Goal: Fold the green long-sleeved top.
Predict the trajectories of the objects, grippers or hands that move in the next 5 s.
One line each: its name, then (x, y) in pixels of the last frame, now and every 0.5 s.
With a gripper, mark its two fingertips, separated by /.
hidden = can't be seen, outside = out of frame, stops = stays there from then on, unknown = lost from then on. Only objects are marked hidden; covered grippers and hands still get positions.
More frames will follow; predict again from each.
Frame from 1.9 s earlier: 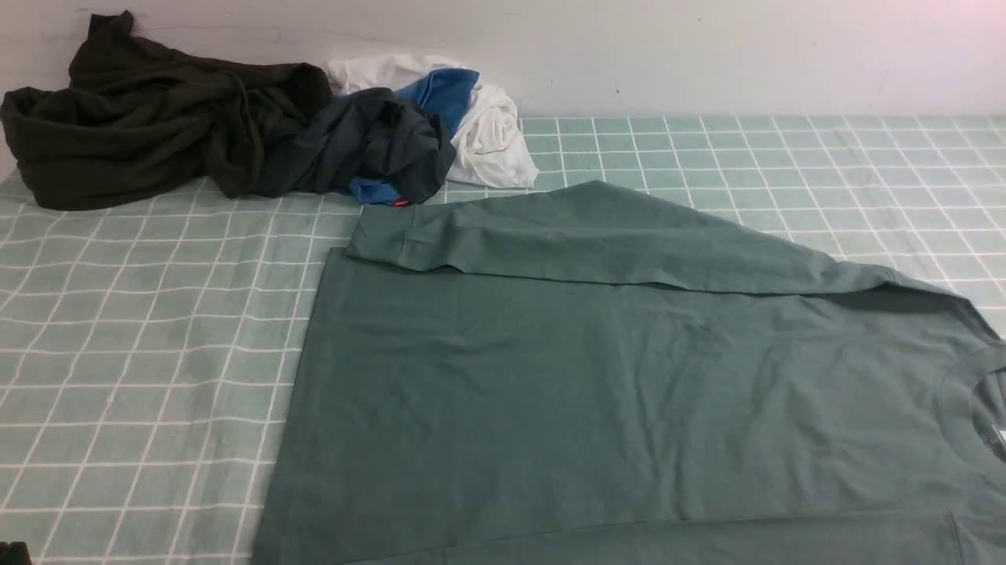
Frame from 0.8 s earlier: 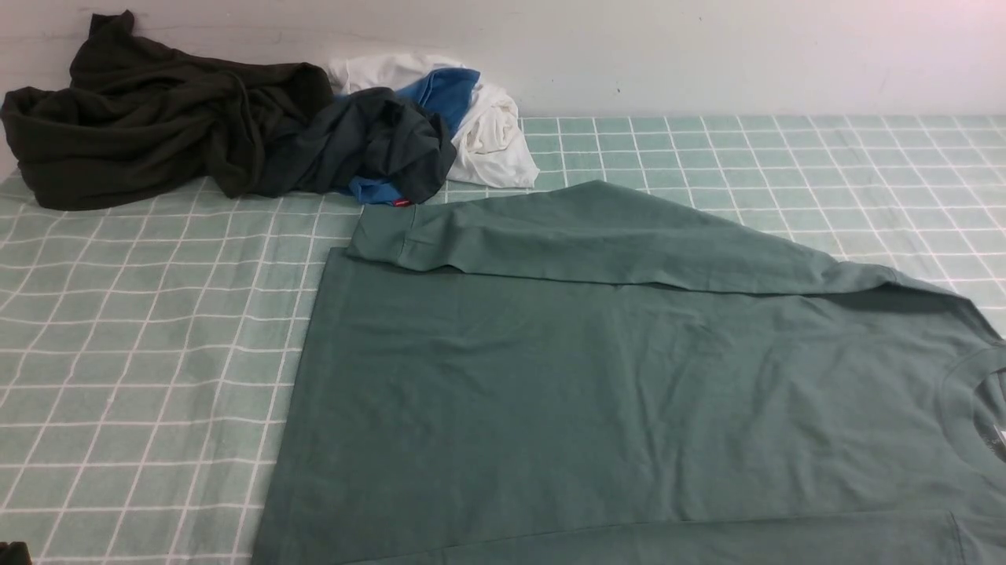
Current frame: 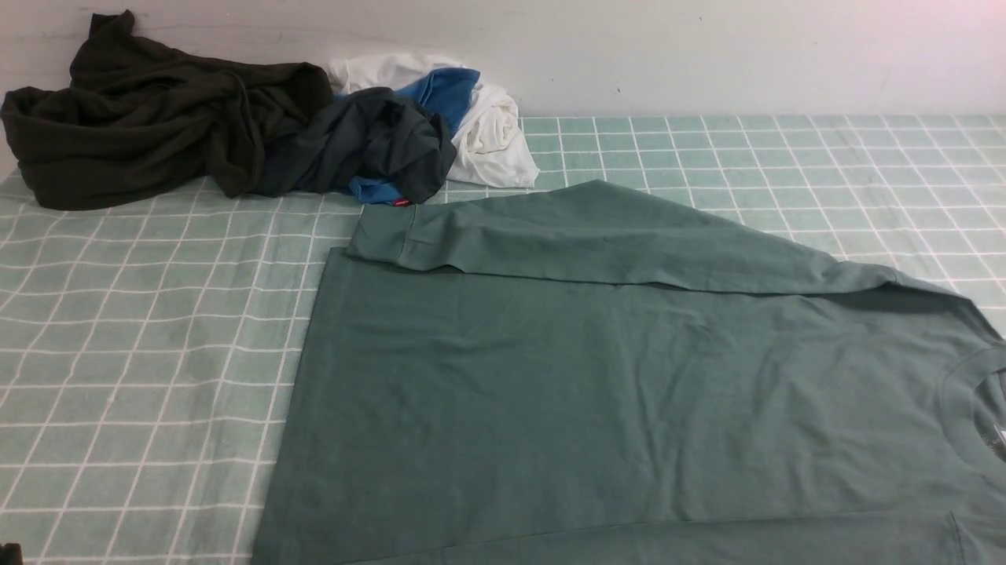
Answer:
robot's left gripper: (12, 559)/(12, 559) (7, 541)/(7, 541) (45, 532)/(45, 532) (92, 535)/(92, 535) (72, 495)/(72, 495) outside (288, 558)/outside outside (343, 510)/(344, 510) (432, 304)/(433, 306) (422, 303)/(424, 304)
robot's right gripper: outside outside outside outside outside (941, 563)/(941, 563) (950, 560)/(950, 560) (944, 547)/(944, 547) (939, 533)/(939, 533) (942, 524)/(942, 524) (989, 499)/(989, 499)

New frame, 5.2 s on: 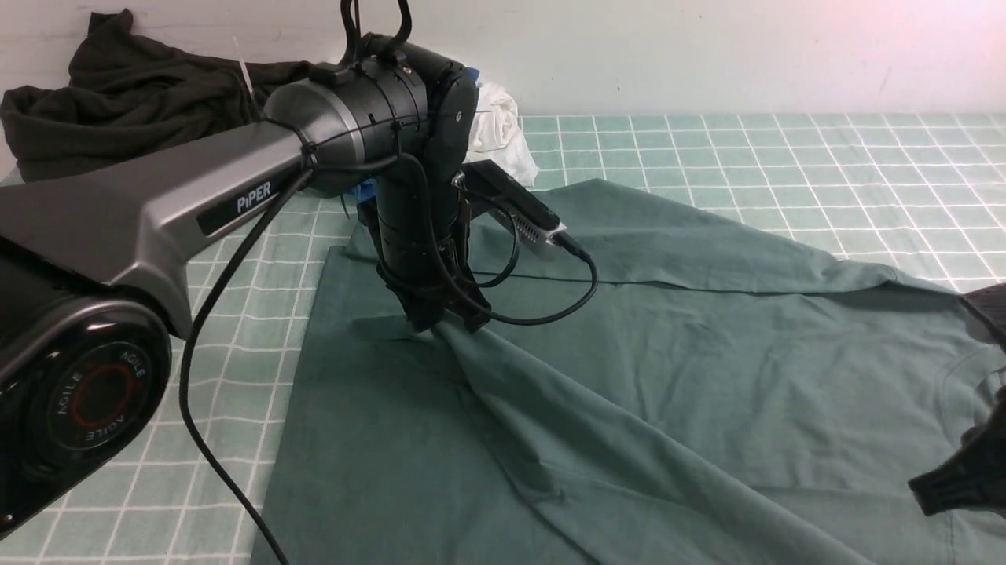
robot's left gripper: (424, 321)/(425, 323) (429, 326)/(430, 328) (431, 327)/(433, 329) (432, 327)/(433, 329) (437, 316)/(440, 318) (418, 281)/(451, 309) (330, 207)/(381, 223) (355, 232)/(401, 237) (391, 200)/(393, 201) (434, 96)/(437, 96) (318, 390)/(322, 391)
robot's right gripper: (968, 494)/(970, 493) (918, 507)/(968, 504) (932, 506)/(969, 505) (950, 506)/(952, 506) outside outside (989, 389)/outside (962, 387)/outside (960, 386)/outside (956, 380)/outside (927, 364)/(978, 358)

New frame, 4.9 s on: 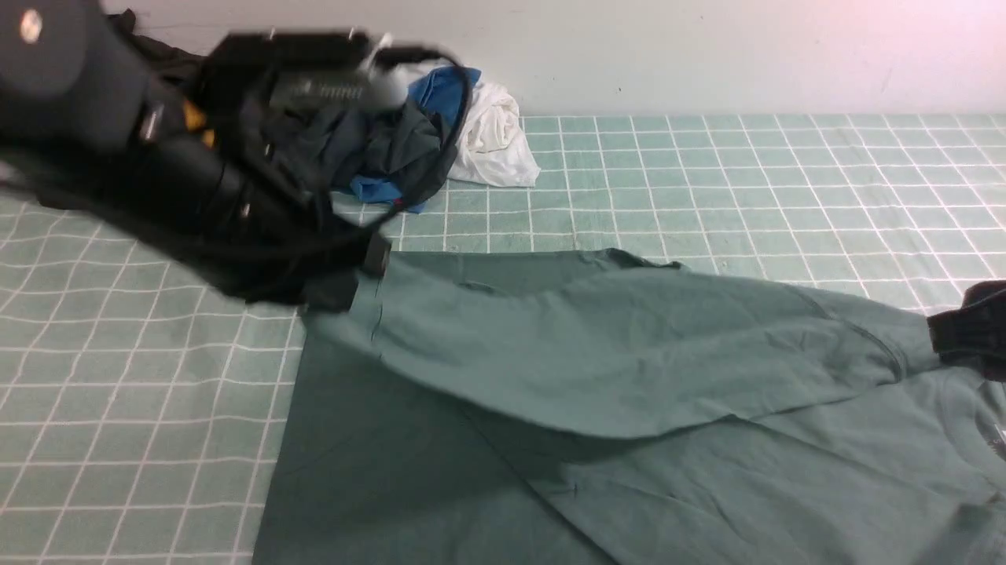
green long-sleeved top: (623, 421) (623, 425) (623, 425) (623, 425) (623, 425) (610, 432) (610, 432) (610, 432) (599, 415) (586, 377) (599, 348)
robot's left gripper: (342, 287)/(345, 288) (266, 528)/(305, 551) outside outside outside outside outside outside outside (276, 250)/(278, 251) (323, 219)/(329, 225)
robot's right gripper: (951, 350)/(1004, 347) (897, 484)/(944, 463) (922, 506)/(967, 476) (921, 508)/(965, 478) (922, 510)/(964, 477) outside outside outside (882, 473)/(882, 471) (817, 259)/(817, 257) (771, 256)/(779, 248)

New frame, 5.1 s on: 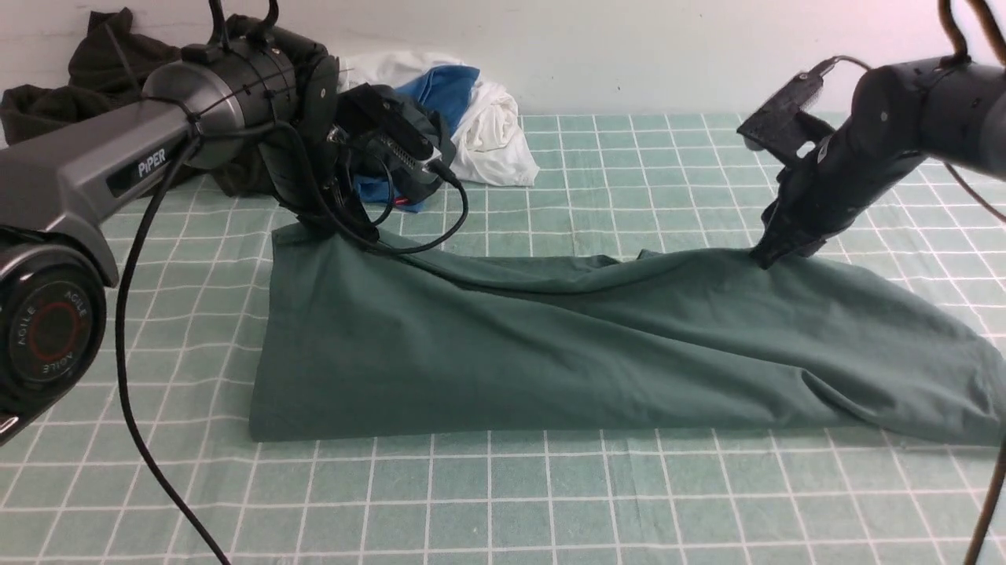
green long-sleeved top: (600, 344) (600, 345) (600, 345) (600, 345) (600, 345) (598, 343) (577, 327) (556, 312) (536, 300) (522, 317) (509, 333)
robot's left gripper: (324, 216)/(334, 227) (299, 204)/(338, 224) (331, 228)/(332, 229) (324, 411)/(324, 411) (294, 427)/(294, 427) (295, 426)/(295, 426) (297, 424)/(297, 424) (284, 368)/(285, 368) (85, 226)/(85, 226) outside outside
robot's right gripper: (769, 248)/(783, 236) (668, 294)/(695, 278) (700, 238)/(732, 230) (901, 198)/(944, 187) outside (964, 402)/outside outside outside (499, 124)/(505, 120) (333, 251)/(371, 232) (396, 363)/(436, 333)

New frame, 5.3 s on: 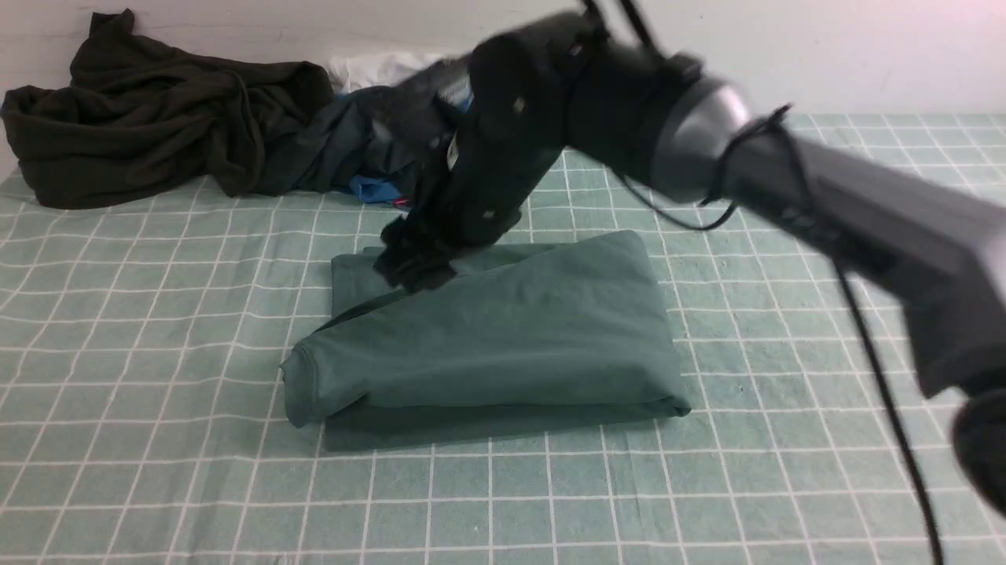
robot's left gripper: outside outside outside outside outside outside outside outside outside (19, 516)/(19, 516) (57, 560)/(57, 561)
robot's right gripper: (406, 281)/(448, 249) (604, 182)/(617, 173) (852, 234)/(853, 233) (910, 279)/(910, 279) (1003, 351)/(1003, 350) outside outside stops

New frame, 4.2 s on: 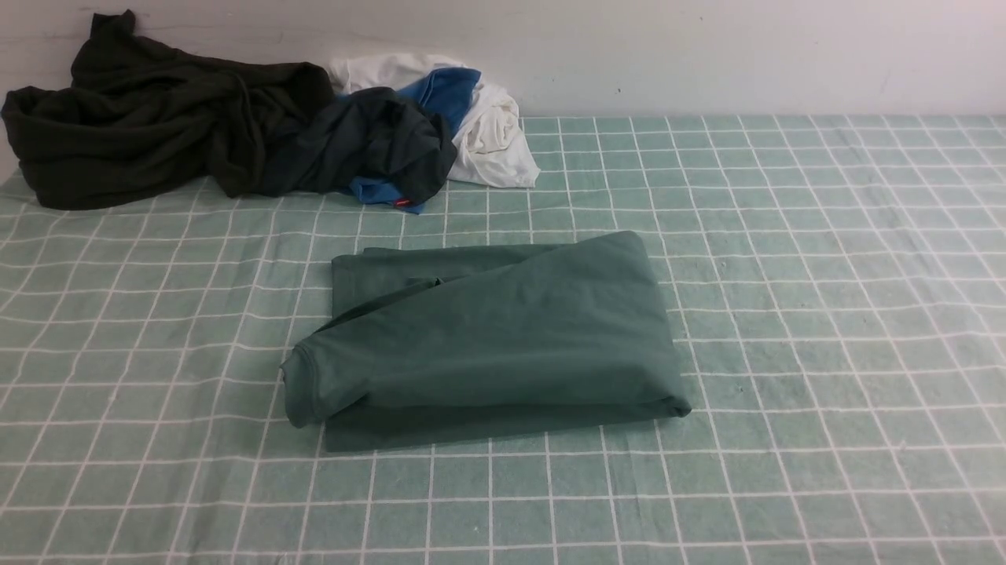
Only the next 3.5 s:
robot's left gripper: outside (45, 546)/(45, 546) (57, 561)/(57, 561) stops

